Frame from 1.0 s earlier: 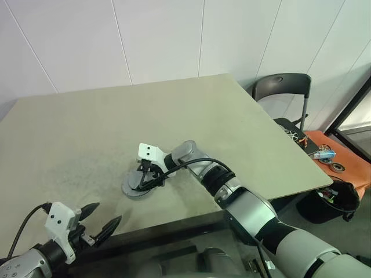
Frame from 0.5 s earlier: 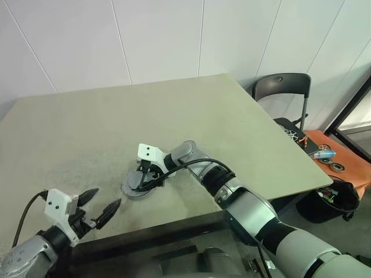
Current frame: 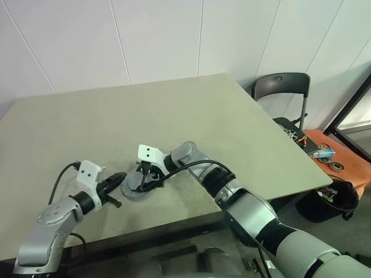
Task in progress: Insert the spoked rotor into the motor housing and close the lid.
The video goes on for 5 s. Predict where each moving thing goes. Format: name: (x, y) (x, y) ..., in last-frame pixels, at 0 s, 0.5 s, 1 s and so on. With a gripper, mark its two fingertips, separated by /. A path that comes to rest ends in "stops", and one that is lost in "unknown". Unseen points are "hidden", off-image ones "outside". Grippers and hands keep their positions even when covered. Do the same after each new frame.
round grey motor housing with lid: (139, 185) (139, 185) (140, 185) (140, 185) (140, 185) (139, 185) (137, 185) (134, 186) (132, 177) (129, 164) (127, 160)
left gripper: (125, 173)/(126, 174) (126, 175)/(128, 177) (128, 178)/(130, 180) (128, 178)/(130, 180) (128, 179)/(129, 180) (127, 179)/(129, 181) (125, 179)/(126, 181) (122, 179)/(124, 181) (109, 178)/(109, 177) (92, 178)/(91, 174) (103, 184)/(96, 173)
right gripper: (134, 190)/(137, 171) (136, 192)/(138, 171) (138, 192)/(140, 170) (141, 185)/(148, 174) (145, 178)/(156, 179) (146, 174)/(159, 182) (144, 178)/(152, 183) (143, 181)/(146, 184) (141, 172)/(144, 174) (139, 160)/(143, 163) (139, 156)/(143, 159)

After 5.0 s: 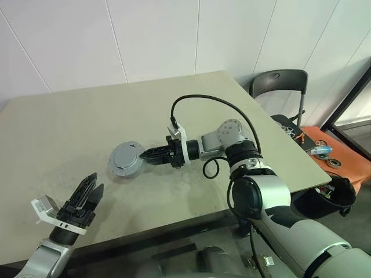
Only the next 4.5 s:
round grey motor housing with lid: (127, 160) (122, 159) (119, 159) (122, 158) (124, 162) (99, 160) (66, 169) (63, 177) hidden hidden
left gripper: (103, 184)/(96, 173) (114, 169)/(105, 156) (108, 161)/(105, 153) (108, 161)/(106, 154) (110, 164)/(108, 158) (85, 164)/(82, 159) (54, 174)/(51, 169) (52, 181)/(48, 174) (59, 170)/(70, 168) (67, 154)/(96, 158)
right gripper: (139, 156)/(143, 159) (136, 156)/(139, 159) (133, 155)/(137, 158) (132, 153)/(138, 158) (131, 151)/(143, 158) (149, 153)/(160, 148) (152, 164)/(156, 144) (153, 167)/(155, 144) (166, 163)/(170, 142) (182, 158)/(189, 139)

